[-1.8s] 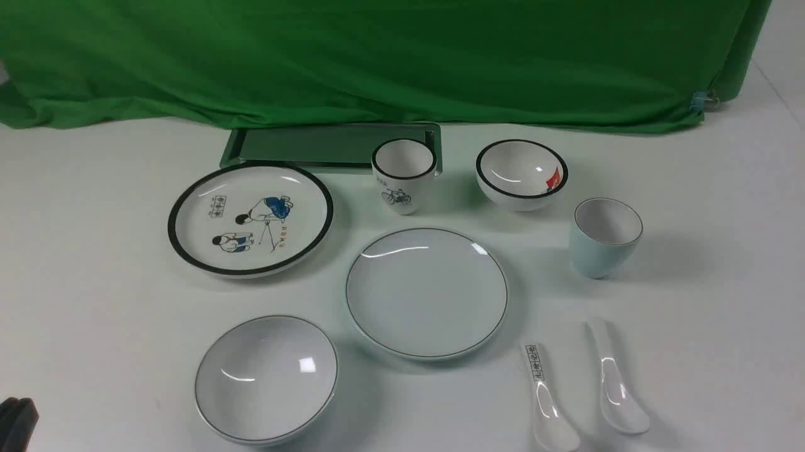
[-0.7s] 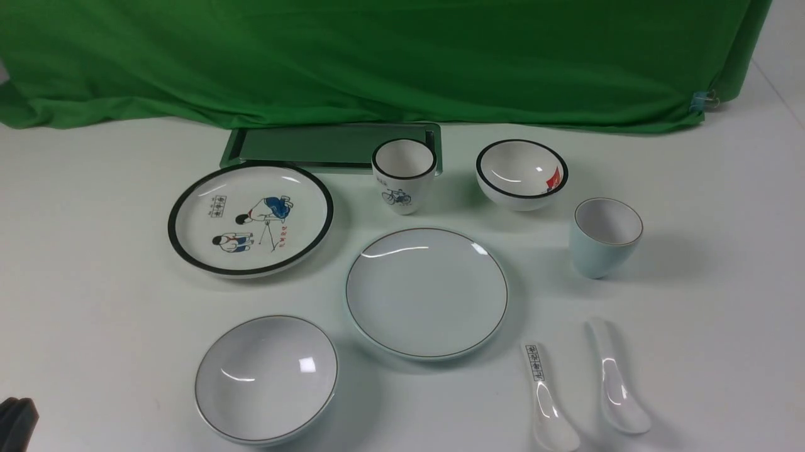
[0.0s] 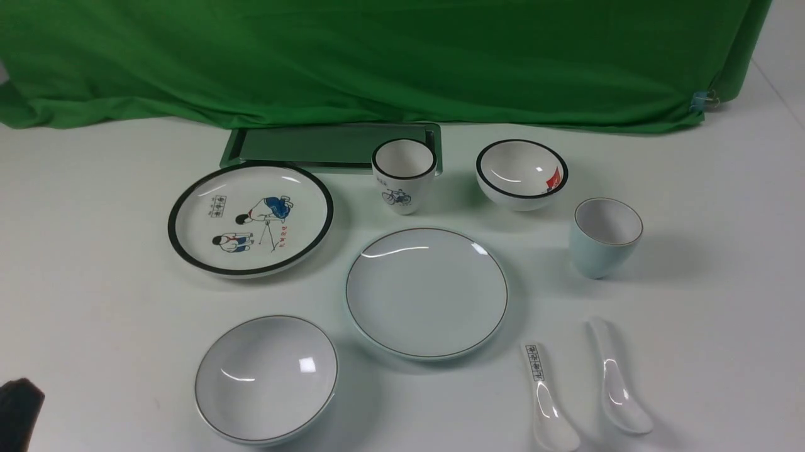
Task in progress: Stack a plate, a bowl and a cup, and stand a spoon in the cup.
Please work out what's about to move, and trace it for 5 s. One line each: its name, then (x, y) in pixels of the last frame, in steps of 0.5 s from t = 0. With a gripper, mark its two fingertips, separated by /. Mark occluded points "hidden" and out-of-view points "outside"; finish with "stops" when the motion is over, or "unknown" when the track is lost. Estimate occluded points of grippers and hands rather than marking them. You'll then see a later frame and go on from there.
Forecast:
pale blue bowl: (267, 380) (267, 380) (267, 380) (267, 380) (267, 380) (337, 297) (403, 252) (425, 274) (432, 279) stops
pale blue cup: (605, 237) (605, 237) (605, 237) (605, 237) (605, 237) (605, 237) (605, 237) (605, 237) (605, 237) (605, 237) (569, 209)
robot's left gripper: (21, 396)/(22, 396) (7, 368)/(7, 368) (8, 344)/(10, 344) (135, 369)/(141, 372) (188, 366)/(235, 377) (226, 307)/(229, 308) (369, 230)/(371, 230) (385, 266)/(388, 267) (361, 258)/(387, 265) (275, 153)/(312, 168) (257, 251)/(274, 258)
robot's right gripper: outside outside outside (782, 301)/(783, 301) (740, 313)/(742, 312) (736, 300)/(738, 298) (731, 272)/(733, 270) (716, 263)/(719, 262) (661, 224)/(684, 213) (618, 201)/(658, 186) (630, 220)/(637, 218)

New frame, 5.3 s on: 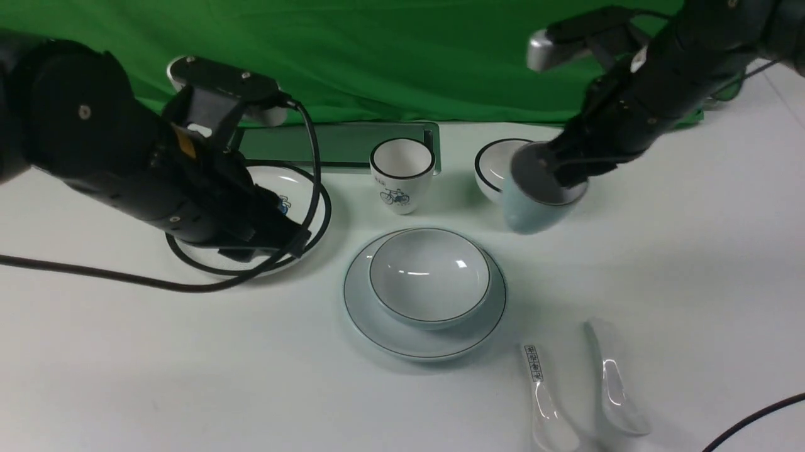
pale blue cup: (542, 188) (475, 235) (435, 263) stops
plain white ceramic spoon: (616, 379) (616, 379) (616, 379) (616, 379) (624, 382) (608, 326) (494, 170) (424, 169) (419, 213) (419, 224) (419, 227)
robot's left gripper: (261, 236)/(278, 244) (256, 242)/(274, 250) (255, 241)/(274, 250) (252, 247)/(273, 256) (254, 243)/(275, 253) (254, 242)/(275, 251) (222, 240)/(245, 250) (196, 239)/(221, 249) (197, 223)/(223, 234) (158, 260)/(164, 263) (39, 369)/(39, 369)
robot's right gripper: (558, 177)/(565, 174) (456, 248)/(461, 244) (466, 240)/(500, 214) (596, 322)/(637, 292) (570, 344)/(614, 328) (578, 323)/(592, 317) (450, 102)/(466, 93) (387, 132)/(402, 123) (387, 168)/(403, 158) (421, 122)/(428, 117) (636, 122)/(637, 121)

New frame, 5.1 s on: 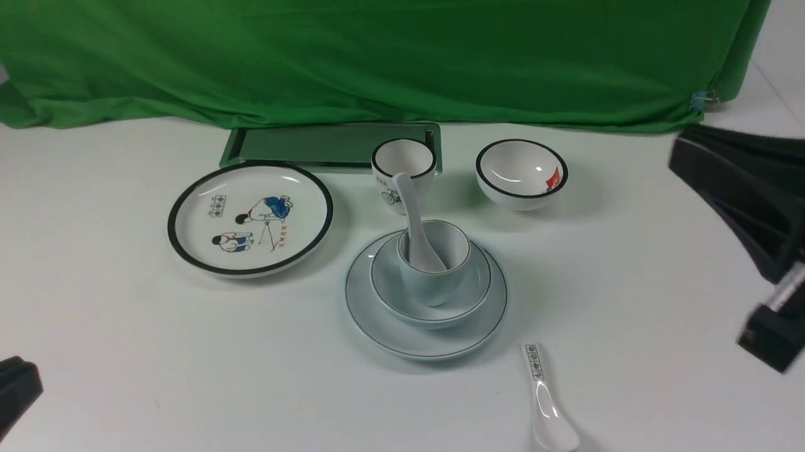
robot's left gripper: (23, 377)/(23, 377) (20, 384)/(21, 384) (20, 384)/(21, 384) (20, 384)/(21, 384) (20, 384)/(21, 385) (20, 384)/(21, 385) (20, 385)/(21, 385) outside (0, 411)/(2, 411) stops
robot's right gripper: (690, 148)/(692, 146) (792, 203)/(799, 197) (800, 215)/outside outside outside outside outside outside outside outside outside

